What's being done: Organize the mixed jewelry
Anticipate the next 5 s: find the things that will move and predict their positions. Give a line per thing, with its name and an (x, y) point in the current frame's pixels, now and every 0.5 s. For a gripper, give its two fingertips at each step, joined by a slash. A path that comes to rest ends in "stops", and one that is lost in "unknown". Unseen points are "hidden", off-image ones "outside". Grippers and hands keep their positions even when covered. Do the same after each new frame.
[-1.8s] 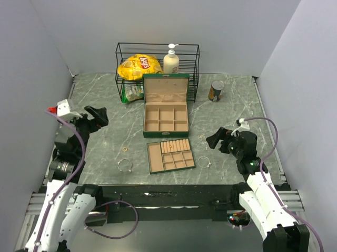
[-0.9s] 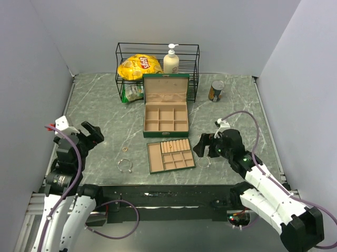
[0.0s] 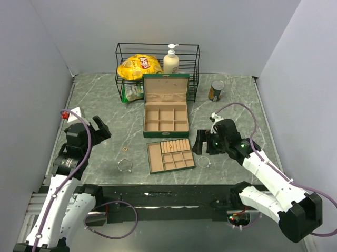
thin silver bangle: (204, 162) (204, 162) (204, 162) (204, 162) (204, 162) (204, 162) (204, 161) (203, 153) (196, 133) (186, 119) (180, 118)
robot's left gripper: (89, 134)/(107, 127) (87, 133)/(105, 126) (91, 135)/(109, 128) (92, 135)/(110, 128) (93, 135)/(111, 128) (94, 135)/(111, 129) stops
robot's right gripper: (192, 150)/(207, 149) (172, 163)/(185, 158) (183, 157)/(196, 155) (201, 155)/(213, 156) (203, 157)/(212, 158) (204, 160)/(210, 160) (209, 160)/(209, 160) (207, 154)/(207, 154) (202, 131)/(202, 131) (191, 116)/(191, 116) (186, 115)/(186, 115)

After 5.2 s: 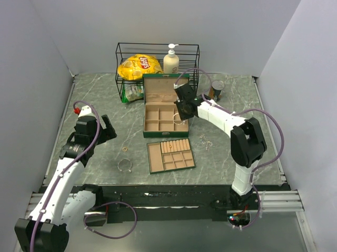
thin silver bangle: (179, 119) (180, 121) (180, 124) (180, 126) (181, 127) (181, 128) hidden (181, 128) stops
robot's left gripper: (96, 136)/(114, 130) (96, 136)/(114, 130) (97, 136)/(114, 130) (97, 136)/(114, 130) (97, 137)/(115, 130) (97, 137)/(115, 131) (89, 136)/(106, 127) (77, 136)/(94, 124) stops
robot's right gripper: (184, 117)/(184, 117) (185, 120)/(185, 120) (184, 122)/(184, 122) (185, 123)/(185, 123) (184, 124)/(186, 123) (180, 117)/(185, 115) (163, 133)/(168, 131) (139, 160)/(144, 157) (132, 164)/(137, 161) (127, 165)/(133, 162) (127, 166)/(133, 163)

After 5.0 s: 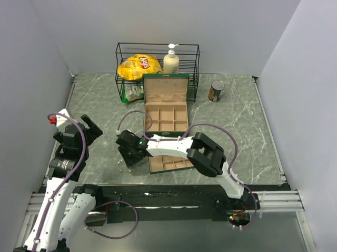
silver open cuff bracelet: (125, 165) (125, 166) (126, 167) (128, 165) (138, 147) (155, 125) (166, 114) (164, 110) (165, 112) stops
robot's right gripper: (127, 166)/(133, 163) (128, 165)/(132, 163) (130, 163)/(130, 163) (133, 161)/(133, 161) (144, 142)/(144, 142) (168, 117)/(168, 117) (173, 113)/(173, 113) stops

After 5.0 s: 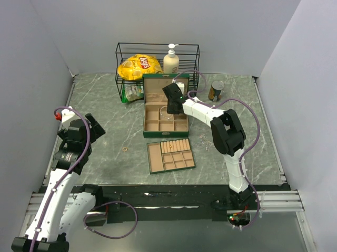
robot's left gripper: (80, 136)/(97, 126) (80, 136)/(97, 126) (80, 136)/(97, 126) (80, 136)/(97, 126) (93, 139)/(110, 130) (87, 138)/(104, 128) (81, 138)/(98, 127) stops
robot's right gripper: (173, 112)/(173, 112) (174, 110)/(174, 110) (171, 111)/(171, 111) (168, 111)/(173, 110) (167, 109)/(174, 108) (141, 137)/(147, 134) (127, 149)/(132, 146) (126, 149)/(131, 147) stops

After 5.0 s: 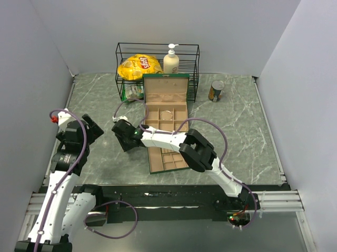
robot's left gripper: (80, 138)/(96, 126) (80, 138)/(96, 126) (79, 138)/(96, 126) (81, 138)/(97, 126) (87, 134)/(104, 125) (114, 136)/(128, 131) (143, 146)/(157, 141) (158, 143)/(168, 139) (165, 143)/(172, 141) (168, 145)/(174, 143) (167, 146)/(172, 144)
robot's right gripper: (125, 148)/(129, 146) (126, 149)/(129, 147) (127, 148)/(128, 147) (127, 148)/(127, 148) (138, 149)/(138, 149) (167, 142)/(167, 142) (175, 144)/(175, 144) stops

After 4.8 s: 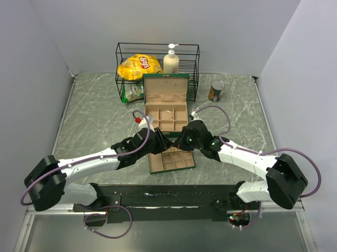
small gold ring: (172, 145) (172, 144) (171, 144) (171, 143) (171, 143) (172, 143) (172, 143) (172, 143) (163, 141) (161, 139) (165, 138)
robot's left gripper: (168, 145)/(173, 143) (167, 146)/(172, 145) (167, 144)/(171, 142) (168, 143)/(172, 142) (169, 143)/(171, 143) (169, 144)/(171, 143) (170, 143)/(171, 143) (171, 143)/(171, 143) (161, 141)/(161, 141) (157, 137)/(157, 137) (165, 140)/(165, 140)
robot's right gripper: (173, 144)/(173, 144) (174, 143)/(174, 143) (174, 142)/(174, 142) (173, 142)/(173, 142) (173, 142)/(173, 142) (173, 142)/(173, 142) (173, 142)/(173, 142) (173, 142)/(173, 142) (175, 138)/(178, 138) (177, 140)/(180, 141) (171, 138)/(173, 139)

